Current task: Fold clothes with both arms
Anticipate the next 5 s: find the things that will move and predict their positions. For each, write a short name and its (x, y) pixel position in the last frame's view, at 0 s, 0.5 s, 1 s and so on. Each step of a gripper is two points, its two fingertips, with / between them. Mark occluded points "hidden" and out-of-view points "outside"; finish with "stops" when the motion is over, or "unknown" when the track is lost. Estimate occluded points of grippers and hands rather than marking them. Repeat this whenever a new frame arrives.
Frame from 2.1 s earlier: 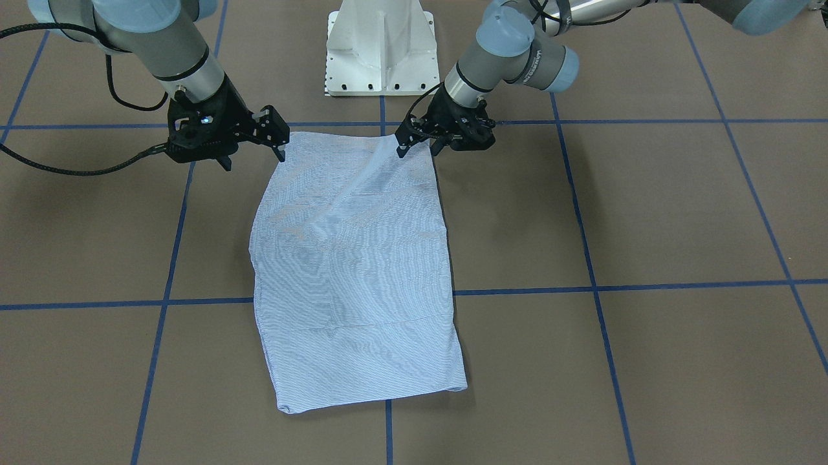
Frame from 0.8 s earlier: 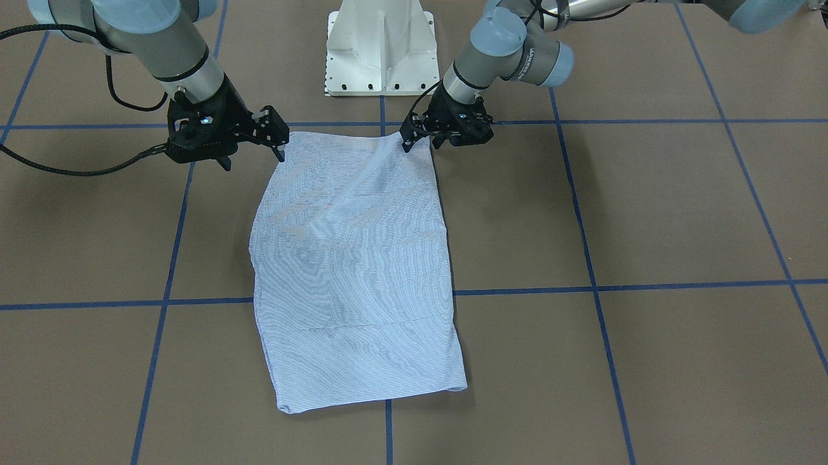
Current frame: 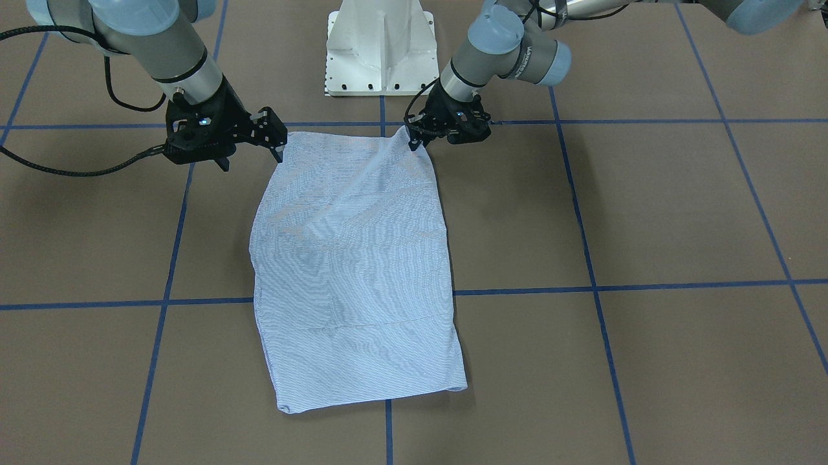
robot's right gripper: (279, 160)/(230, 168) (285, 157)/(237, 165) (309, 149)/(264, 150) (324, 142)/(283, 134) (329, 137)/(293, 124) (324, 141)/(289, 126) (321, 148)/(287, 132) (320, 153)/(286, 137) (320, 153)/(288, 138) (311, 151)/(299, 145) (309, 148)/(308, 148)

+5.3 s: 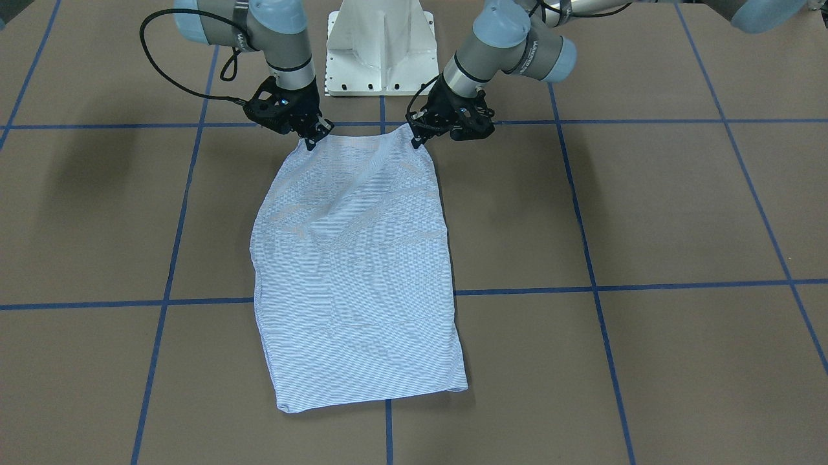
light blue striped shirt: (356, 274) (360, 246) (364, 219) (368, 196) (371, 190) (374, 184) (377, 193) (379, 208) (381, 222) (383, 228) (384, 233)
robot's left gripper: (415, 146)/(414, 146) (412, 139)/(411, 139) (410, 106)/(409, 106) (409, 57)/(409, 57) (417, 40)/(416, 39) (424, 67)/(423, 67) (435, 120)/(434, 120) (453, 170)/(453, 170) (460, 185)/(460, 185) (459, 208)/(459, 208) (461, 223)/(460, 223)
robot's right gripper: (311, 149)/(310, 148) (314, 135)/(314, 134) (320, 106)/(319, 105) (319, 68)/(318, 68) (312, 60)/(311, 60) (311, 101)/(310, 100) (312, 138)/(312, 138) (318, 169)/(317, 169) (327, 189)/(326, 189) (331, 214)/(330, 214) (331, 246)/(330, 245)

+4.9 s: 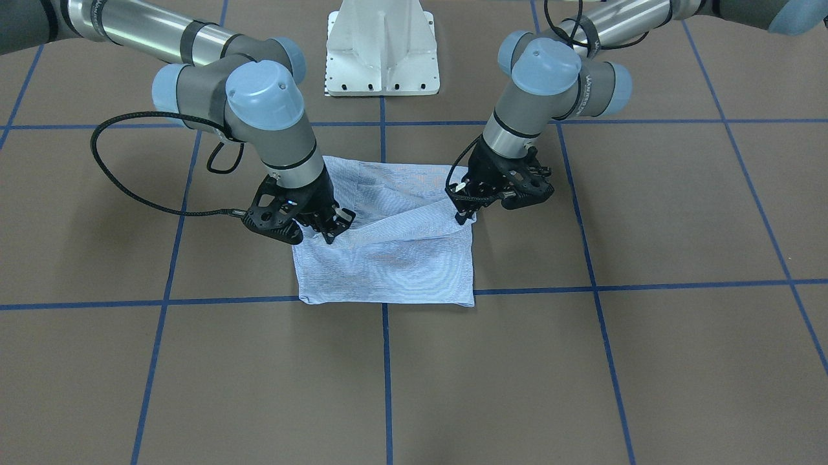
robot's left gripper: (460, 221)/(460, 221) (458, 223)/(457, 223) (471, 226)/(458, 230) (528, 239)/(490, 250) (575, 254)/(533, 265) stops
robot's right gripper: (331, 240)/(330, 240) (335, 252)/(334, 252) (343, 259)/(324, 254) (349, 261)/(301, 250) (386, 238)/(337, 243) (410, 227)/(366, 253) (415, 241)/(376, 270) (416, 231)/(382, 260) (410, 232)/(382, 256) (401, 243)/(399, 244) (403, 256)/(402, 257)

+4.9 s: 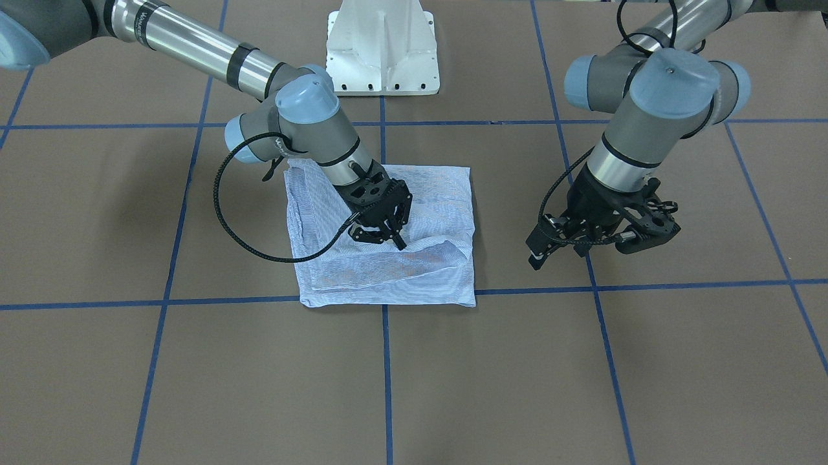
light blue striped shirt: (382, 234) (385, 245) (387, 256) stops
robot's left gripper: (576, 254)/(534, 265) (575, 254)/(533, 264) (574, 253)/(532, 263) (580, 255)/(536, 264) (676, 269)/(625, 270) (814, 250)/(753, 240) outside/(822, 196) outside outside outside outside
robot's right gripper: (402, 249)/(402, 249) (409, 282)/(409, 283) (415, 291)/(406, 296) (411, 286)/(364, 308) (210, 250)/(146, 270) outside outside outside outside stops

